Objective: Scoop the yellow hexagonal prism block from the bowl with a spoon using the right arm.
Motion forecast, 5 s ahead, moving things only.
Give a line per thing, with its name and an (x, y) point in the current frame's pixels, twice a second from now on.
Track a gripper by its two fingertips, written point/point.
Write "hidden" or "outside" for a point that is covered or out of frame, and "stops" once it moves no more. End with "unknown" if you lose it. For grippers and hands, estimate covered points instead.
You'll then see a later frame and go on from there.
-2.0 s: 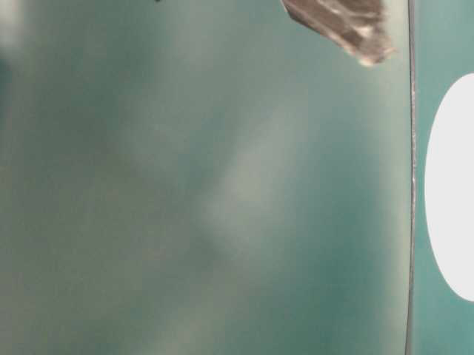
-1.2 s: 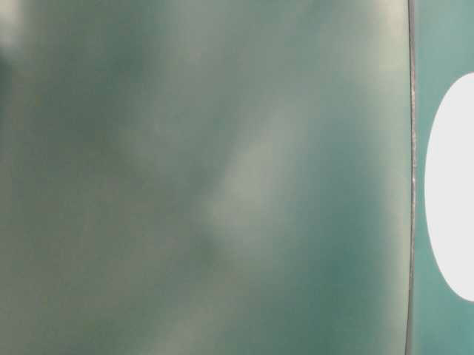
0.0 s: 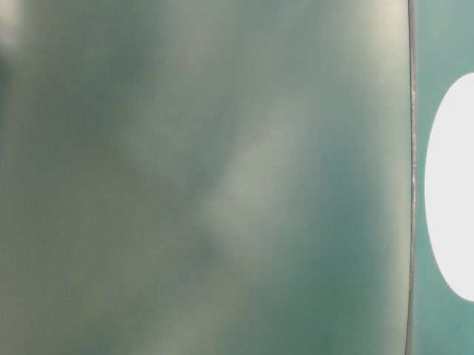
red plastic spoon: hidden hidden hidden hidden hidden hidden hidden (425, 43) (388, 68) (381, 92) (418, 110)
robot's right gripper: outside outside outside outside outside outside outside outside (275, 17)/(286, 27) (311, 51)/(319, 57) (361, 98)/(366, 101)

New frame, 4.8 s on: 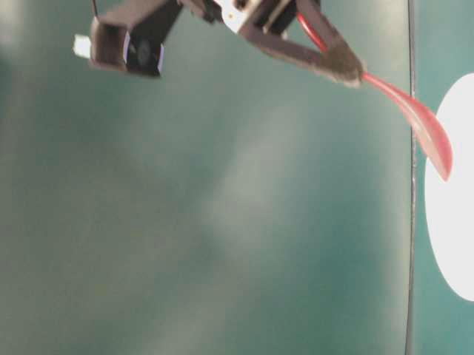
red plastic spoon: (404, 106) (436, 114) (453, 105) (463, 111) (467, 134) (459, 163) (458, 167) (457, 170) (454, 171) (453, 170) (440, 165)
yellow hexagonal block: hidden hidden hidden hidden hidden hidden hidden hidden (472, 228) (472, 227) (456, 218)
robot's right gripper: (338, 79)/(345, 84) (398, 104)/(397, 106) (430, 102)/(425, 104) (444, 117)/(436, 116) (438, 143)/(430, 138) (426, 164)/(417, 157) (423, 166)/(415, 158) (416, 166)/(409, 159) (409, 160)/(402, 153) (409, 160)/(402, 153) (392, 146)/(388, 141)

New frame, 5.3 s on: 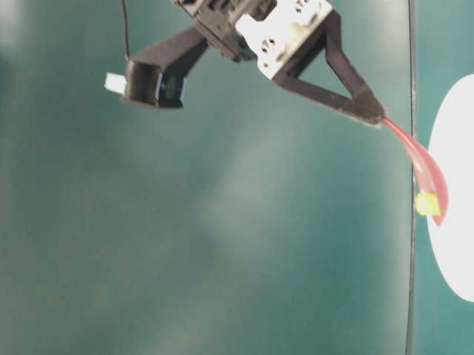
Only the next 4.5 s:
red plastic spoon: (418, 158) (401, 142) (372, 147) (305, 157) (277, 158) stops
yellow hexagonal block: (427, 204) (409, 184) (377, 190) (306, 200) (277, 200) stops
robot's right gripper: (361, 126)/(359, 124) (342, 104)/(343, 103) (326, 110)/(328, 109) (231, 113)/(241, 116) (219, 110)/(231, 114) stops

